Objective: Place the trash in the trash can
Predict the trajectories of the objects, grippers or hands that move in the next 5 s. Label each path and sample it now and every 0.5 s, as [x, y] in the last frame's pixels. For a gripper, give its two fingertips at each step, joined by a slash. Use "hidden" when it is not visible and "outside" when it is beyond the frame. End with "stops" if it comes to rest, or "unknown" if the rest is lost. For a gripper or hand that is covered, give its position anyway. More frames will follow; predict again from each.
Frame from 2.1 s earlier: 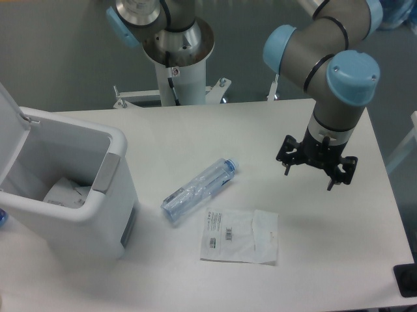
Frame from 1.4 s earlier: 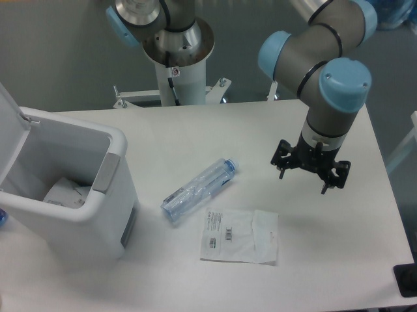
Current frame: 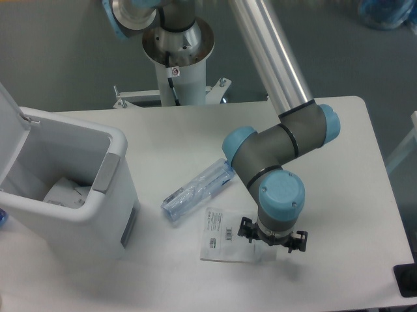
white plastic packet: [239, 236] [239, 236] [239, 236] [236, 240] [242, 249] [268, 253] [267, 241] [215, 217] [140, 178] [66, 157] [47, 155]
gripper: [297, 242]/[261, 235] [294, 253]/[260, 244] [286, 253]/[265, 247] [274, 250]/[274, 250] [277, 247]/[277, 247] [298, 234]/[298, 234] [291, 216]/[291, 216] [242, 186]/[242, 186] [165, 129]/[165, 129] [92, 110]/[92, 110] [75, 116]/[74, 116]

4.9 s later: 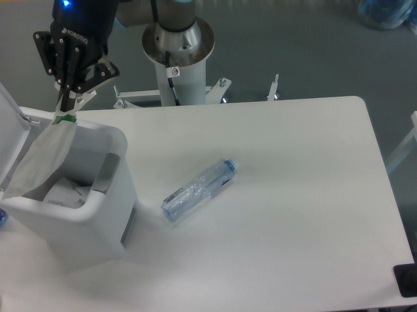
white plastic packet: [46, 152] [52, 166] [59, 181] [63, 189] stops
gripper: [76, 114]/[76, 114] [90, 123]/[73, 112] [114, 125]/[72, 101] [171, 149]/[126, 129] [232, 175]/[191, 157] [230, 186]/[195, 167] [211, 200]/[181, 180] [210, 207]/[182, 187] [201, 211]/[174, 191] [199, 213]/[172, 195] [196, 217]/[181, 207]

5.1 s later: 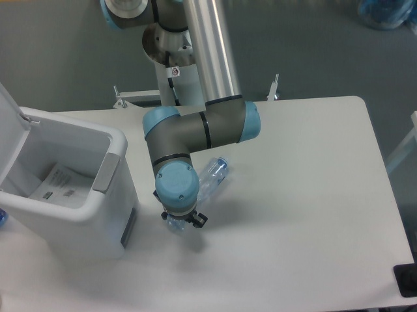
clear plastic bottle: [197, 194] [217, 211] [220, 229] [182, 206] [117, 173] [47, 163] [31, 166] [76, 171] [78, 167] [68, 178] [66, 180]
gripper: [196, 218]/[181, 208] [221, 233]/[205, 224] [233, 249]/[212, 239] [197, 233]/[171, 219] [131, 192]/[102, 171] [49, 183]/[23, 158] [41, 188]/[16, 162] [57, 194]/[16, 152] [132, 196]/[84, 159] [257, 203]/[208, 178] [319, 212]/[271, 202]

